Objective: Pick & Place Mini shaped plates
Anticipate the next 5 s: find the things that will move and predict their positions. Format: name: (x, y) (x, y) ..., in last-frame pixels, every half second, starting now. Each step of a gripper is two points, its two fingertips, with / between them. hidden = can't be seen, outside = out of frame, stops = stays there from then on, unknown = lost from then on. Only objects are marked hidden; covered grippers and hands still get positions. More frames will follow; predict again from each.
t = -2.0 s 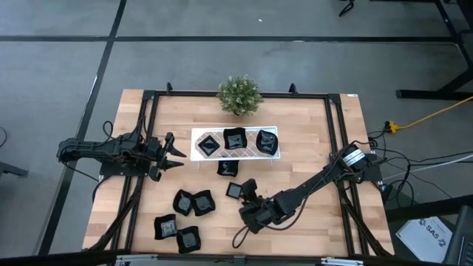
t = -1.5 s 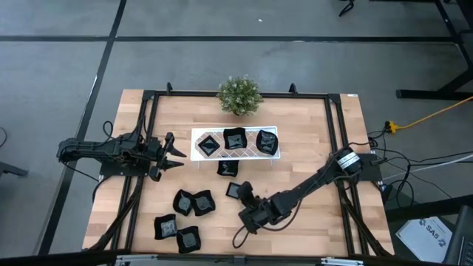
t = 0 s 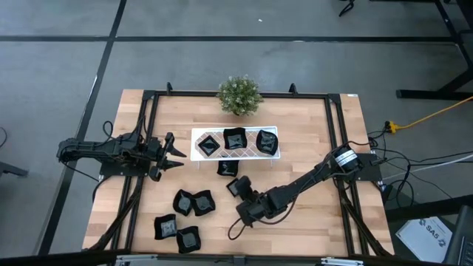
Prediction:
small black square plate: (236, 188) (232, 191) (228, 195) (229, 196) (231, 197) (230, 194) (230, 194) (230, 194) (229, 194) stops
robot's right gripper: (238, 194)/(238, 194) (235, 198)/(235, 198) (228, 199)/(228, 199) (226, 199)/(226, 199) (229, 201)/(229, 201) (230, 202)/(230, 201) (231, 206)/(230, 199) (230, 205)/(229, 197) (230, 201)/(230, 200) stops

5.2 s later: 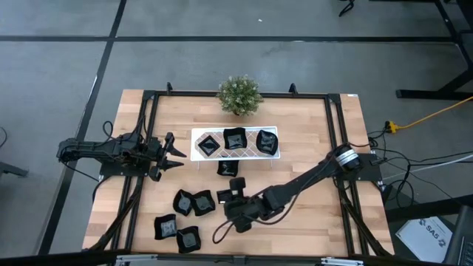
small black square plate: (225, 197) (213, 181) (207, 162) (208, 149) stops
robot's right gripper: (225, 202)/(225, 202) (215, 190)/(215, 190) (210, 166)/(210, 166) (214, 155)/(214, 155) (212, 150)/(212, 150) (212, 147)/(212, 147) (212, 148)/(212, 147) (214, 150)/(211, 145) (214, 149)/(212, 145) stops

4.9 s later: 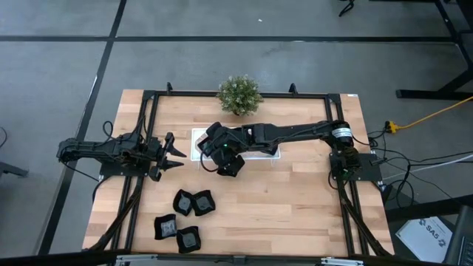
robot's right gripper: (213, 149)/(212, 149) (214, 150)/(212, 147) (215, 150)/(211, 144) (219, 165)/(216, 159) (229, 185)/(228, 181) (236, 189)/(236, 187) (236, 191)/(237, 189) (230, 192)/(230, 190) (228, 187)/(229, 180) (226, 183)/(227, 177) (226, 181)/(227, 176)

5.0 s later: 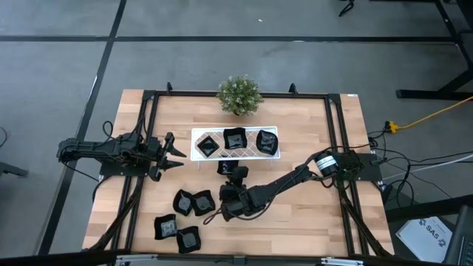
black wavy-edged plate: (228, 166) (228, 165) (228, 165) (228, 166) (228, 168) (229, 170) (231, 176) (233, 182) (235, 188) (234, 183) (231, 154)
robot's right gripper: (226, 181)/(227, 176) (226, 180)/(227, 177) (224, 181)/(225, 177) (224, 179)/(226, 171) (226, 179)/(227, 174) (227, 175)/(227, 175) (230, 184)/(230, 184) (231, 195)/(231, 195) (236, 198)/(236, 198) (239, 191)/(239, 191) (235, 164)/(235, 164)

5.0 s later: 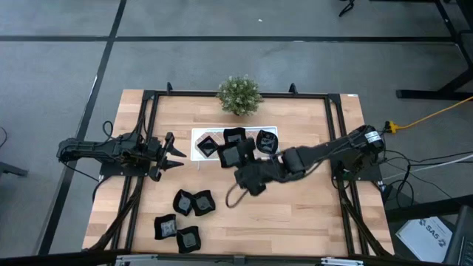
black wavy-edged plate: (231, 154) (234, 137) stops
robot's right gripper: (235, 164)/(235, 164) (236, 143)/(236, 143) (235, 143)/(235, 143) (235, 144)/(236, 143) (235, 147)/(236, 140) (238, 159)/(238, 152) (256, 178)/(256, 172) (271, 196)/(269, 188) (291, 185)/(288, 178) (306, 171)/(303, 164) (303, 170)/(301, 163)

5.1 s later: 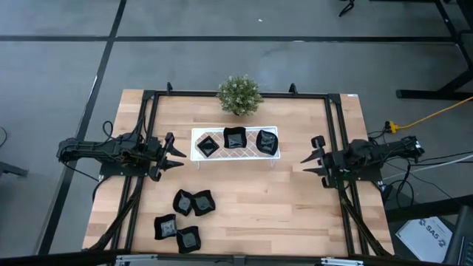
robot's left gripper: (186, 157)/(184, 164) (186, 157)/(184, 164) (186, 156)/(184, 163) (182, 155)/(179, 162) (193, 169)/(189, 176) (193, 199)/(188, 206) (194, 207)/(190, 213) (196, 204)/(192, 211) (196, 204)/(193, 209) (196, 203)/(196, 204) (201, 204)/(201, 204)

